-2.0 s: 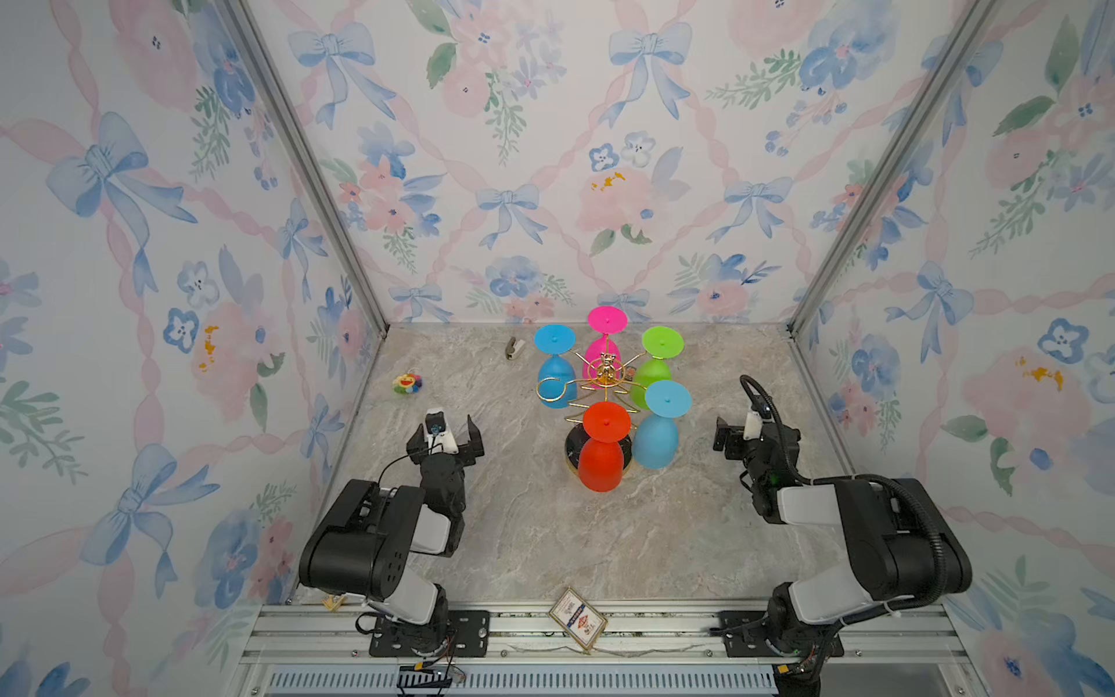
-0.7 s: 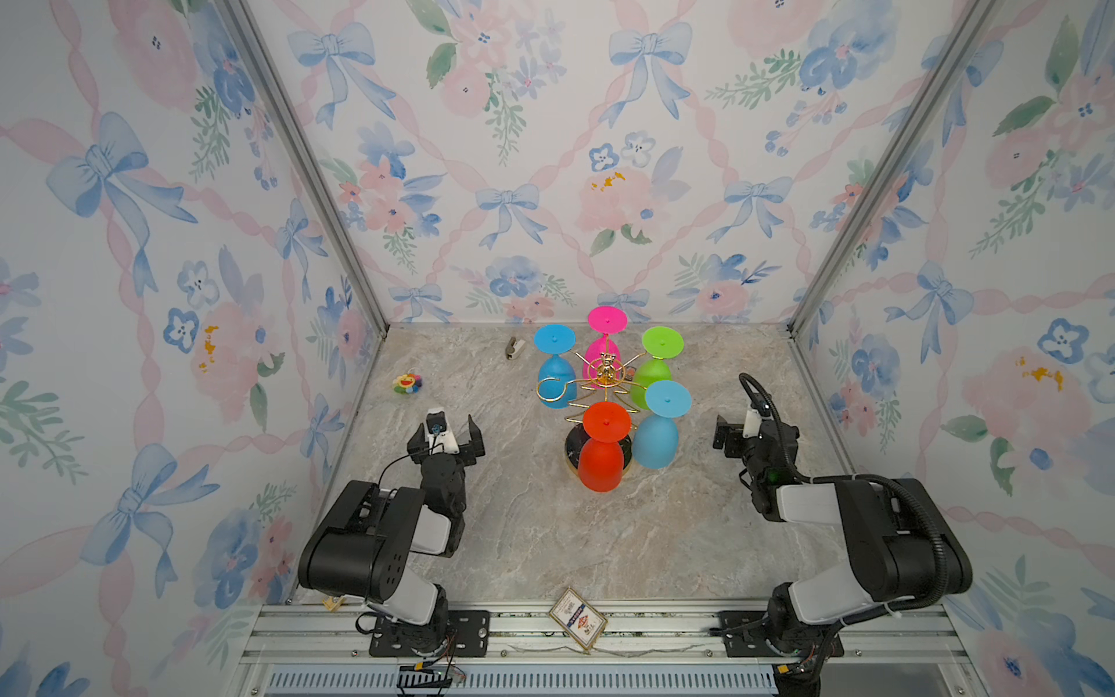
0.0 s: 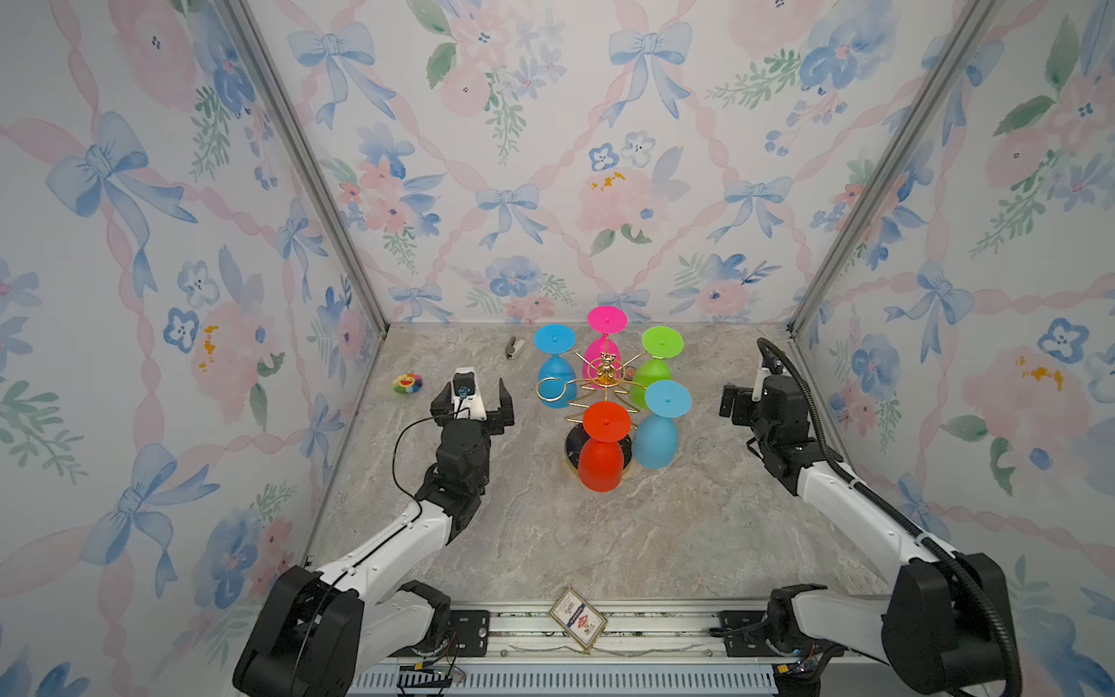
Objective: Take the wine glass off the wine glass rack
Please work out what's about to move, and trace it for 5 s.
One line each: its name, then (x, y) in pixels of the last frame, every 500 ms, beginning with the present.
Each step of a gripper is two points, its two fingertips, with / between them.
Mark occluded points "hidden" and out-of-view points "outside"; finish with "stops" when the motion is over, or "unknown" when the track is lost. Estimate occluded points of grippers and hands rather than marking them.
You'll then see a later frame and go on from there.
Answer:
robot's left gripper: (451, 385)/(500, 382) (482, 371)/(530, 375) (509, 364)/(547, 370) (518, 378)/(552, 384) (525, 389)/(557, 397) (519, 393)/(554, 403) (514, 392)/(551, 403) (510, 391)/(548, 403) stops
robot's right gripper: (732, 383)/(779, 386) (754, 377)/(802, 384) (719, 390)/(754, 387) (688, 401)/(711, 397) (684, 395)/(696, 394) (684, 392)/(692, 394) (681, 395)/(686, 398) (681, 393)/(682, 394) (685, 386)/(685, 386) (686, 380)/(686, 380) (678, 375)/(678, 376)

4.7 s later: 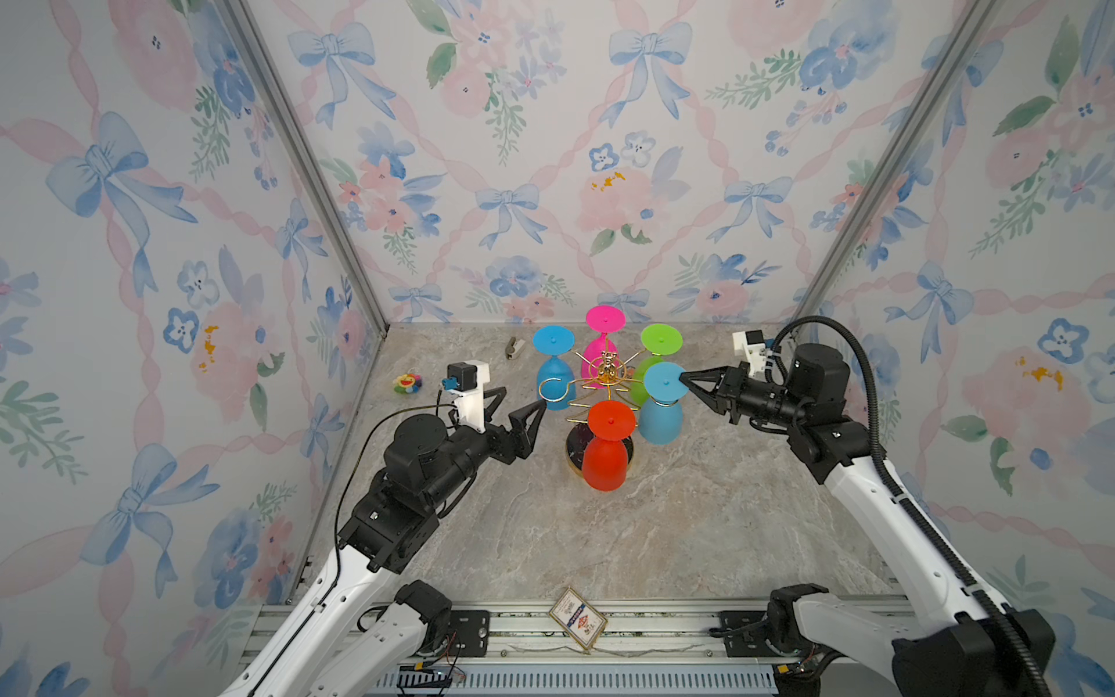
light blue wine glass: (660, 408) (656, 408) (651, 408) (645, 409) (646, 411) (671, 416) (706, 427) (719, 414) (714, 403) (702, 404) (703, 404)
robot's left gripper: (505, 391)/(544, 403) (503, 393)/(542, 405) (502, 394)/(542, 407) (503, 394)/(542, 407) (503, 395)/(542, 408) (514, 392)/(552, 405) (563, 393)/(599, 417) (595, 396)/(629, 424) (654, 414)/(677, 451) (690, 438)/(701, 473) (698, 442)/(703, 465)
robot's right gripper: (684, 376)/(684, 376) (676, 374)/(676, 374) (668, 371)/(668, 371) (667, 370)/(667, 370) (661, 382)/(661, 382) (693, 389)/(693, 389) (719, 408)/(719, 408) (739, 416)/(739, 416) (725, 430)/(725, 430) (723, 439)/(723, 439) (726, 448)/(726, 448)

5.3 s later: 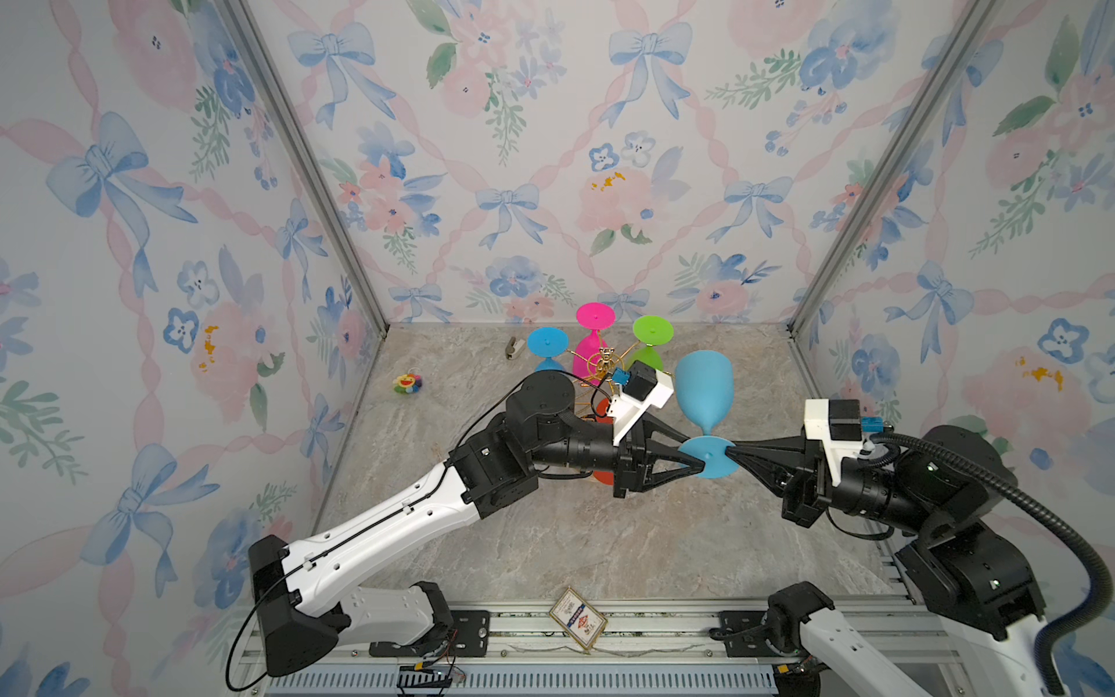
light blue wine glass: (706, 404) (706, 408) (703, 408) (693, 391) (679, 375) (686, 403) (685, 416) (690, 431) (693, 442) (684, 453) (675, 464)
robot's left gripper: (698, 449)/(702, 467) (700, 455)/(702, 462) (700, 455)/(701, 458) (689, 452)/(690, 455) (684, 444)/(686, 447) (684, 465)/(685, 468) (673, 472)/(673, 474) (666, 478)/(666, 479) (664, 487)/(663, 488) (654, 492)/(653, 493) (643, 497)/(642, 498)
robot's right gripper: (727, 449)/(727, 449) (727, 450)/(727, 450) (728, 450)/(728, 450) (728, 465)/(740, 433) (736, 406)/(759, 389) (737, 363)/(751, 366) (743, 382)/(758, 389) (746, 401)/(760, 409) (732, 414)/(741, 420) (720, 434)/(726, 437) (714, 444)/(723, 449)

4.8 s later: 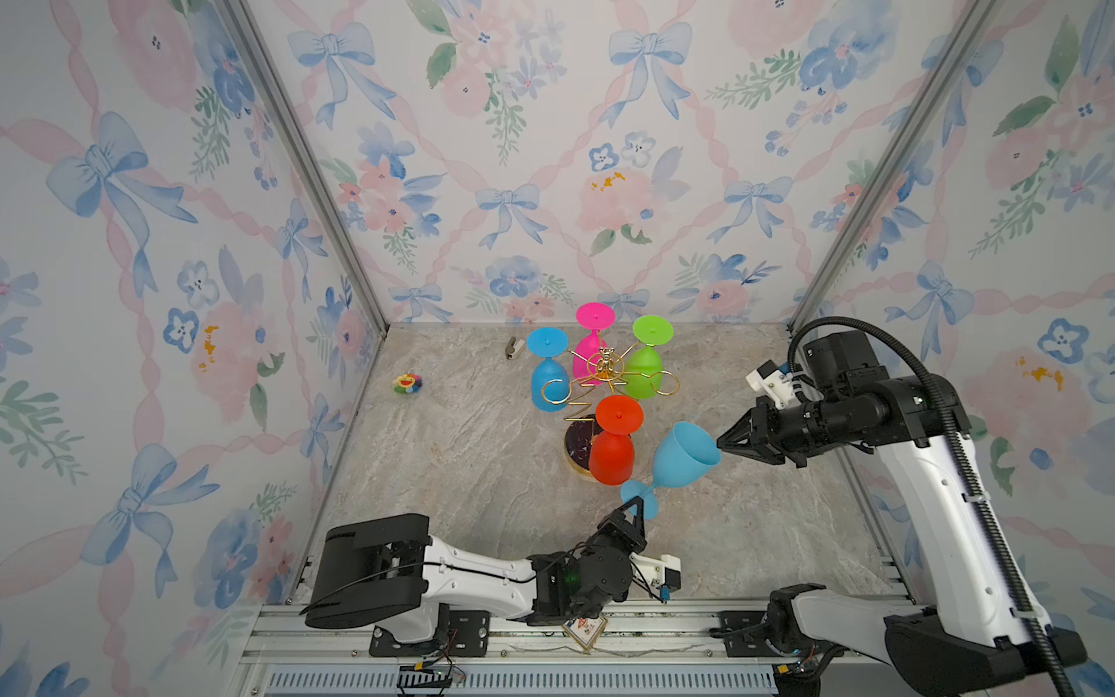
light blue wine glass: (674, 464) (675, 464) (677, 465) (678, 464) (679, 457) (692, 458) (728, 455) (747, 428) (748, 390) (742, 366) (728, 367)
robot's left gripper: (641, 499)/(640, 500) (642, 496)/(641, 497) (641, 496)/(640, 497) (640, 496)/(639, 497) (647, 496)/(635, 503) (642, 488)/(633, 500) (622, 460)/(635, 484) (595, 448)/(629, 483) (575, 444)/(618, 479) stops
robot's right gripper: (717, 442)/(721, 445) (715, 449)/(722, 454) (716, 455)/(717, 456) (716, 456)/(716, 456) (718, 453)/(718, 453) (729, 456)/(729, 456) (766, 455)/(766, 455) (802, 419)/(802, 419) (799, 375)/(799, 375) (774, 350)/(774, 350) (756, 354)/(756, 354)

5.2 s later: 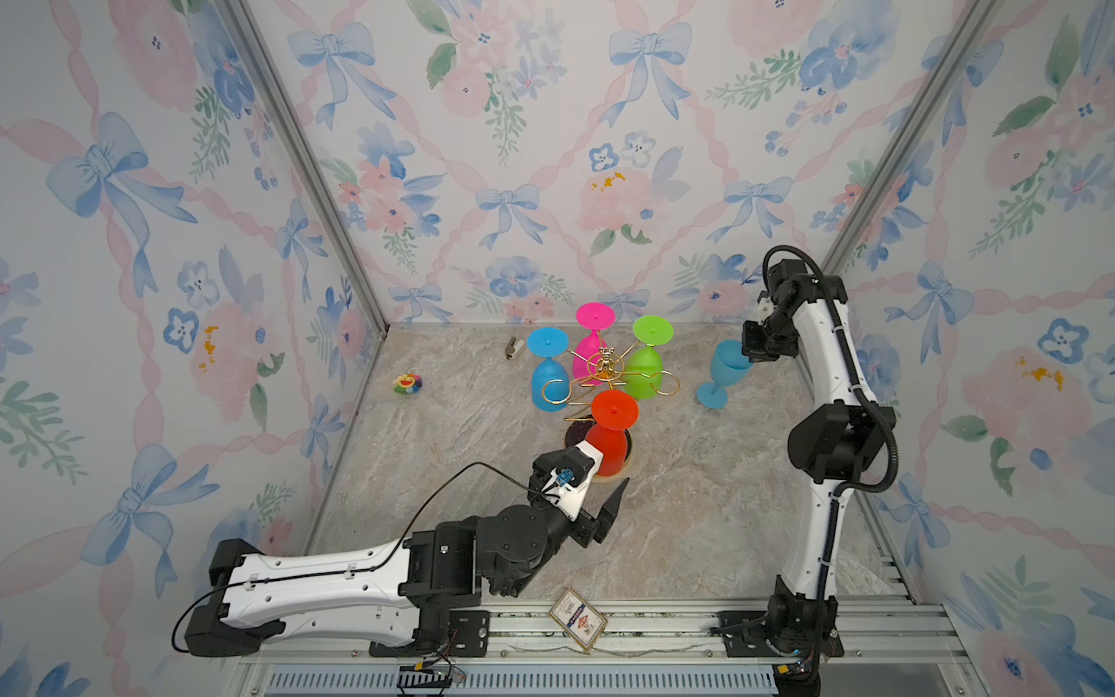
robot's left gripper: (582, 446)/(627, 480) (590, 449)/(633, 484) (591, 447)/(635, 481) (574, 432)/(620, 459) (562, 416)/(605, 435) (546, 397)/(583, 407) (544, 395)/(578, 405) (545, 396)/(579, 407) stops
robot's right gripper: (755, 356)/(755, 356) (751, 360)/(751, 360) (743, 359)/(752, 360) (743, 351)/(765, 353) (746, 349)/(778, 351) (672, 393)/(688, 392) (638, 401)/(648, 400) (627, 404)/(633, 404) (627, 398)/(627, 398) (625, 397)/(625, 397) (615, 399)/(615, 399)

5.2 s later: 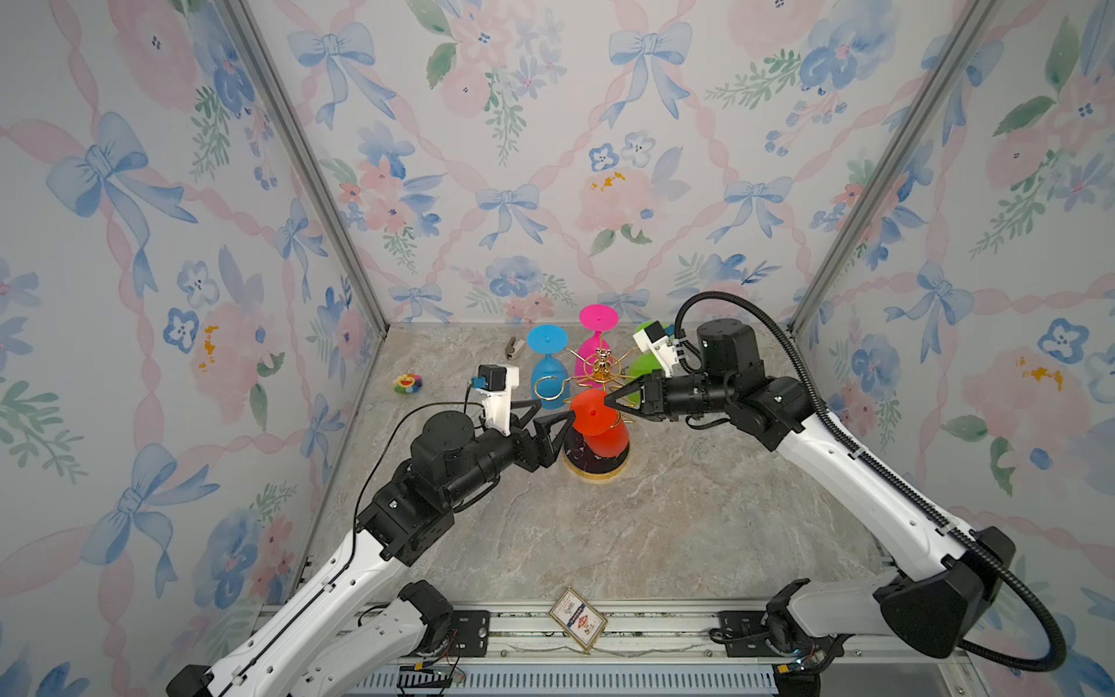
red wine glass: (601, 425) (598, 427) (592, 420) (592, 411) (586, 416) (578, 424) (587, 443) (641, 458) (696, 444) (700, 443) (690, 437)
robot's left gripper: (540, 403)/(573, 415) (538, 403)/(571, 414) (536, 403)/(569, 415) (534, 403)/(567, 414) (534, 403)/(567, 414) (534, 403)/(566, 414) (541, 404)/(571, 417) (574, 418)/(598, 434) (634, 446)/(654, 471) (659, 459)/(672, 484) (673, 469)/(679, 488)
robot's right gripper: (608, 400)/(608, 400) (604, 405)/(604, 405) (599, 393)/(599, 393) (601, 384)/(601, 384) (602, 376)/(602, 376) (580, 390)/(581, 390) (587, 421)/(587, 421) (652, 456)/(652, 456) (705, 453)/(705, 453) stops

